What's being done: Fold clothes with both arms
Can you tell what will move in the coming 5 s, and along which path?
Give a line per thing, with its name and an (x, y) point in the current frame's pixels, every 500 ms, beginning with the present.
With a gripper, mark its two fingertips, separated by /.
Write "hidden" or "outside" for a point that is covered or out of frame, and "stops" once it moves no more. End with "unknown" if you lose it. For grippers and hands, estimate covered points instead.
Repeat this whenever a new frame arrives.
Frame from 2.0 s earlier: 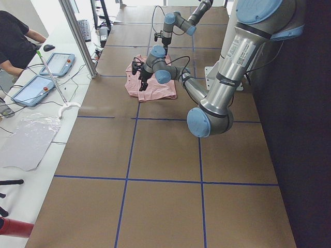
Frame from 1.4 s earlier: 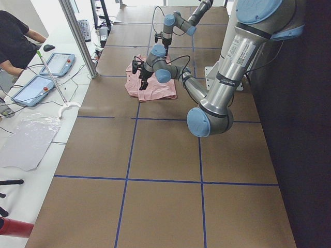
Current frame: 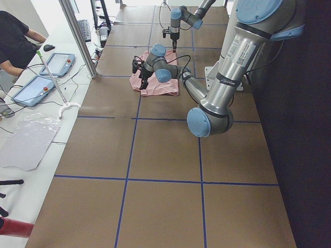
pink shirt: (156, 74) (164, 71) (172, 68) (175, 66) (175, 66) (175, 66) (175, 66) (175, 66) (174, 66) (174, 66) (171, 68)
robot's left gripper: (141, 90)/(140, 79) (141, 88)/(141, 78) (146, 86)/(146, 76) (171, 87)/(168, 77) (178, 88)/(175, 80) (179, 91)/(175, 83) (180, 92)/(176, 84) (180, 93)/(177, 86) (179, 91)/(178, 88) (178, 88)/(178, 88) (167, 88)/(167, 88)
robot's right gripper: (175, 53)/(175, 53) (195, 51)/(195, 51) (206, 51)/(206, 49) (193, 46)/(193, 43) (185, 43)/(185, 40) (183, 42)/(184, 39) stops

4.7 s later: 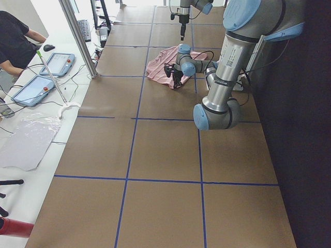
pink shirt: (173, 66) (169, 70) (164, 73) (159, 75) (153, 77) stops
robot's left gripper: (175, 88)/(175, 88) (157, 87)/(157, 86) (135, 88)/(135, 88) (123, 84)/(123, 84) (121, 87)/(121, 84) (125, 87)/(124, 77) (149, 86)/(146, 76) (180, 89)/(174, 81) (189, 91)/(183, 84) stops
robot's right gripper: (182, 41)/(183, 38) (182, 41)/(183, 38) (181, 40)/(182, 37) (181, 40)/(182, 37) (180, 40)/(181, 37) (178, 39)/(179, 36) (176, 38)/(177, 35) stops

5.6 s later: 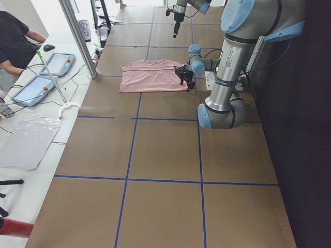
robot's left gripper: (188, 92)/(182, 85) (187, 91)/(183, 86) (185, 88)/(184, 87) (185, 87)/(185, 87) (185, 90)/(185, 90) (186, 87)/(186, 87) stops
robot's right gripper: (175, 39)/(176, 35) (175, 39)/(176, 36) (175, 39)/(176, 36) (174, 40)/(176, 36) (171, 49)/(175, 45) (173, 54)/(177, 49) (175, 59)/(179, 53) (180, 64)/(184, 58) (179, 68)/(183, 63) stops

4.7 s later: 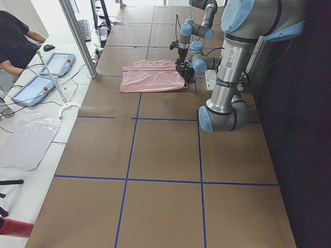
pink shirt: (153, 76) (153, 76) (154, 76) (156, 76) (158, 76) (159, 76) (161, 77) (159, 77) (156, 78) (152, 79) (149, 77)
robot's left gripper: (186, 86)/(186, 86) (186, 86)/(186, 86) (186, 86)/(186, 86) (186, 86)/(186, 86) (192, 84)/(192, 84) (199, 82)/(199, 82) (191, 80)/(191, 80) (180, 80)/(180, 79) (164, 79)/(164, 79) (142, 85)/(142, 85) (135, 91)/(133, 85)
robot's right gripper: (179, 69)/(183, 63) (180, 68)/(181, 66) (181, 67)/(181, 66) (180, 65)/(181, 65) (185, 62)/(185, 62) (191, 60)/(191, 60) (185, 58)/(185, 58) (175, 59)/(175, 59) (163, 59)/(163, 59) (141, 63)/(142, 63) (130, 62)/(134, 61)

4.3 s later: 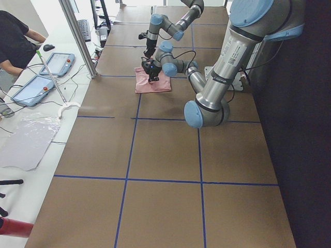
pink shirt: (153, 79) (150, 78) (148, 76) (145, 75) stops
robot's left gripper: (149, 82)/(149, 82) (135, 89)/(134, 87) (136, 92)/(133, 82) (126, 95)/(124, 84) (112, 118)/(116, 106) (108, 149)/(118, 135) (118, 175)/(130, 161) (127, 185)/(138, 169) (138, 178)/(146, 161) stops
robot's right gripper: (148, 62)/(148, 62) (133, 63)/(135, 62) (126, 59)/(132, 56) (121, 42)/(126, 38) (134, 20)/(135, 13) (149, 7)/(149, 3) (156, 6)/(156, 3) (160, 7)/(160, 4) (161, 7)/(161, 4) (162, 5)/(162, 1) (163, 5)/(164, 1)

